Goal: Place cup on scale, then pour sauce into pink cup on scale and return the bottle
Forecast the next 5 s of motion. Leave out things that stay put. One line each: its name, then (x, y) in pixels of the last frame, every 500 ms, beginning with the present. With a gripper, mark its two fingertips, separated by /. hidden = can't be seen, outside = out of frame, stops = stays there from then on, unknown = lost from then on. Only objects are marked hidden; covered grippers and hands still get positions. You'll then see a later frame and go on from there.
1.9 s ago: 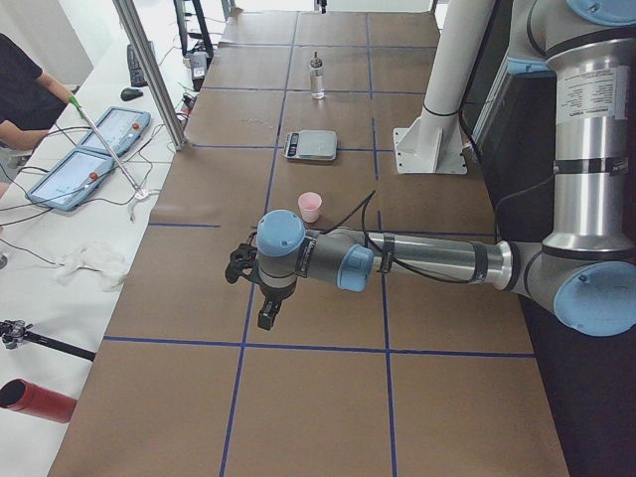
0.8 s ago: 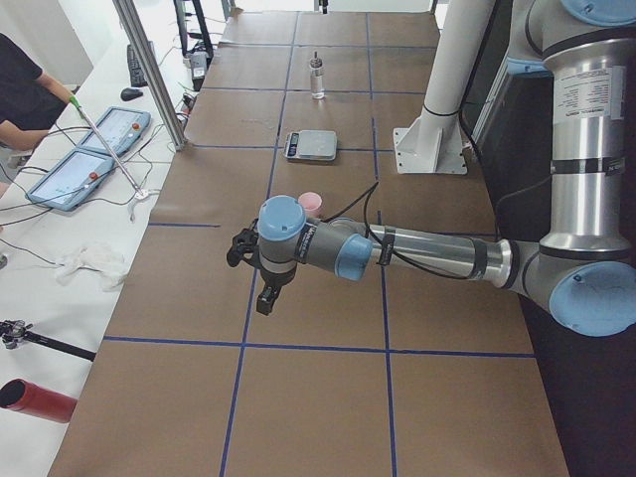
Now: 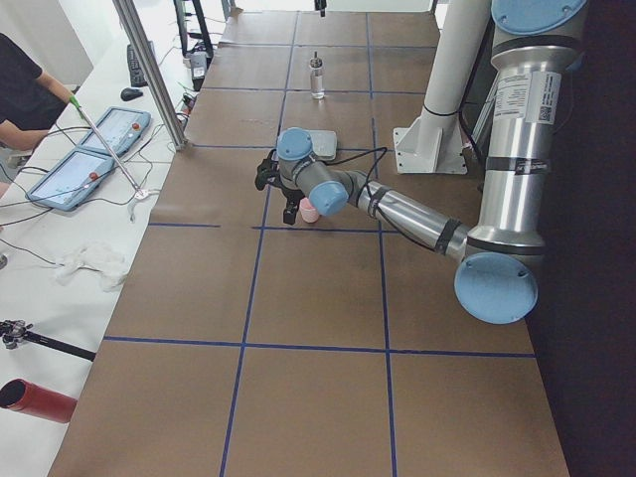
pink cup: (310, 207) (310, 207) (310, 207) (310, 207) (310, 207) (310, 182) (309, 153) (310, 135) stops
robot's left gripper: (292, 224)/(301, 199) (303, 212)/(310, 189) (309, 217)/(315, 196) (308, 221)/(315, 199) (308, 224)/(313, 206) (311, 206)/(311, 205) (308, 160)/(308, 160) (314, 134)/(314, 134) (317, 134)/(317, 134) (317, 135)/(317, 135) (319, 135)/(318, 129)
robot's right gripper: (326, 17)/(321, 12) (326, 18)/(321, 13) (327, 20)/(322, 14) (328, 20)/(323, 14) (328, 20)/(323, 14) (328, 20)/(323, 14) (327, 20)/(322, 14) (324, 21)/(318, 15) (324, 22)/(317, 16) (324, 23)/(318, 20) (322, 27)/(316, 23)

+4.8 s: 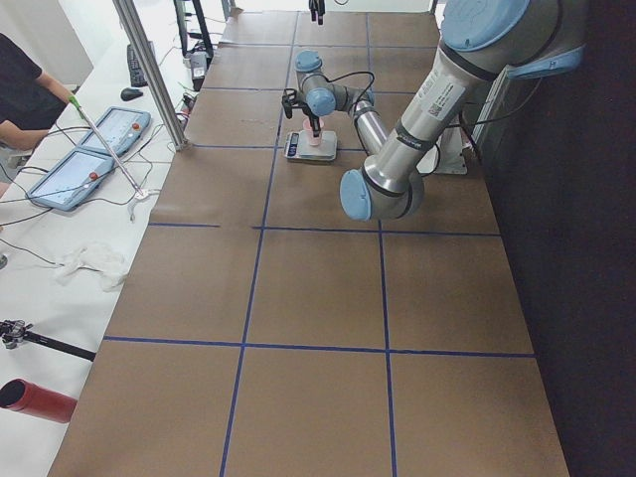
robot's left gripper: (318, 136)/(317, 133) (320, 132)/(319, 126) (318, 133)/(317, 126) (316, 134)/(314, 127) (311, 135)/(310, 129) (307, 142)/(306, 135) (304, 144)/(304, 137) (305, 147)/(304, 140) (304, 148)/(303, 140) (303, 157)/(303, 142) (303, 160)/(303, 138)
robot's right gripper: (324, 26)/(317, 22) (318, 34)/(314, 30) (328, 44)/(324, 39) (338, 61)/(336, 55) (341, 77)/(339, 68) (333, 75)/(333, 65) (329, 73)/(330, 63) (328, 75)/(328, 65) (326, 80)/(326, 68) stops

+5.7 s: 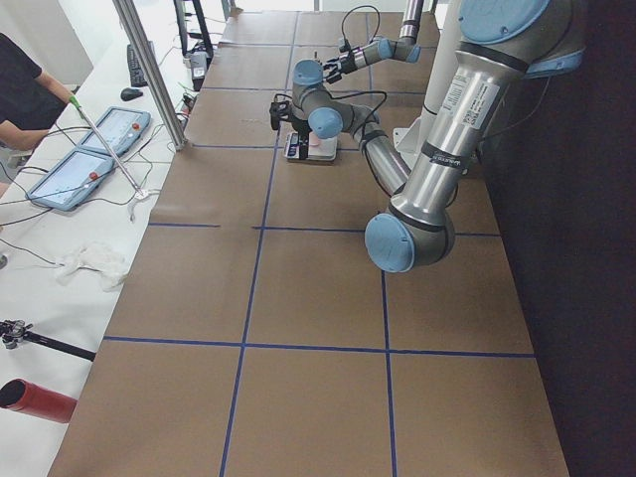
robot's right gripper: (321, 82)/(321, 71) (319, 81)/(319, 70) (314, 83)/(315, 72) (313, 85)/(314, 74) (312, 85)/(312, 76) (311, 81)/(310, 73) (312, 84)/(310, 76) (308, 90)/(306, 80) (302, 94)/(300, 81) stops

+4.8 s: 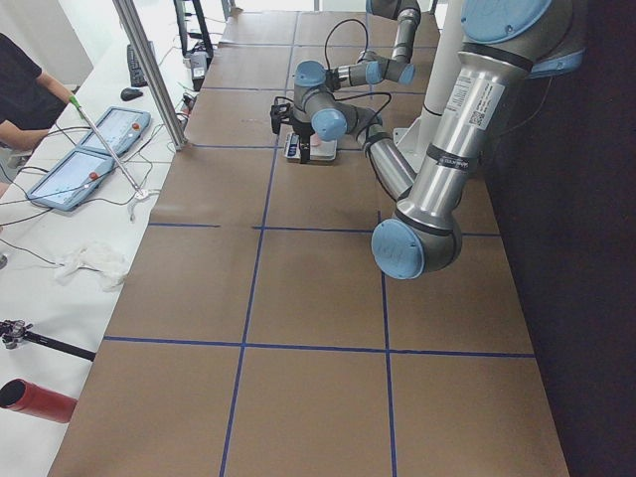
clear glass sauce bottle: hidden hidden hidden hidden (312, 84) (312, 84) hidden hidden hidden (308, 72) (308, 74)
robot's right gripper: (299, 94)/(296, 78) (301, 95)/(298, 81) (300, 94)/(297, 81) (298, 91)/(295, 81) (298, 89)/(295, 80) (298, 91)/(296, 79) (301, 100)/(299, 85) (303, 103)/(302, 88) (304, 90)/(304, 78) (305, 82)/(306, 72) (303, 82)/(305, 74)

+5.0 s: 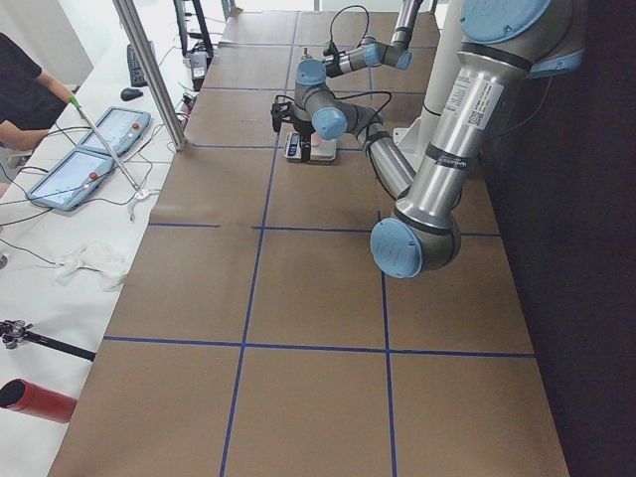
robot's left gripper: (304, 161)/(304, 140) (305, 161)/(304, 139) (305, 161)/(304, 139) (305, 161)/(304, 140) (305, 161)/(304, 140) (305, 162)/(304, 140) (305, 162)/(304, 140) (305, 162)/(304, 140) (305, 163)/(304, 141) (306, 178)/(306, 157) (284, 198)/(289, 177)
robot's right gripper: (303, 82)/(305, 74) (303, 79)/(306, 71) (305, 81)/(307, 74) (305, 81)/(307, 73) (306, 82)/(308, 74) (309, 84)/(311, 73) (317, 85)/(319, 74) (327, 83)/(327, 72) (336, 72)/(335, 63) (332, 65)/(331, 56) (318, 54)/(317, 44)

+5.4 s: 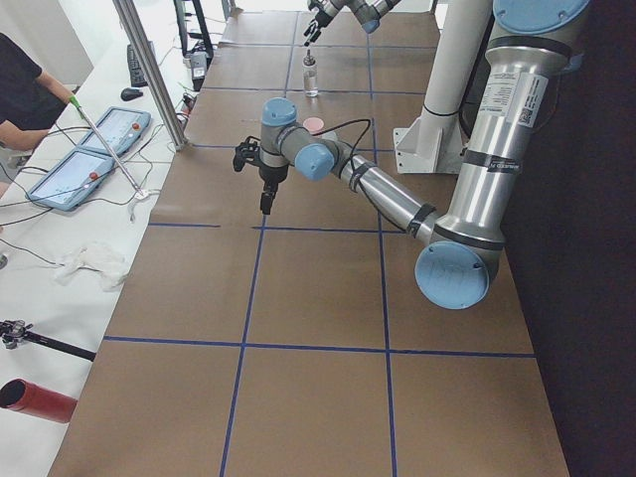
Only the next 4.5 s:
robot's left gripper: (261, 221)/(270, 199) (242, 267)/(254, 240) (252, 320)/(263, 289) (255, 327)/(263, 292) (280, 337)/(287, 301) (280, 345)/(289, 309) (281, 348)/(288, 313) (307, 360)/(309, 323) (308, 362)/(311, 325) (301, 356)/(305, 319)
robot's right gripper: (305, 40)/(304, 31) (306, 16)/(305, 8) (317, 6)/outside (321, 1)/outside (327, 2)/outside (323, 3)/outside (323, 6)/outside stops

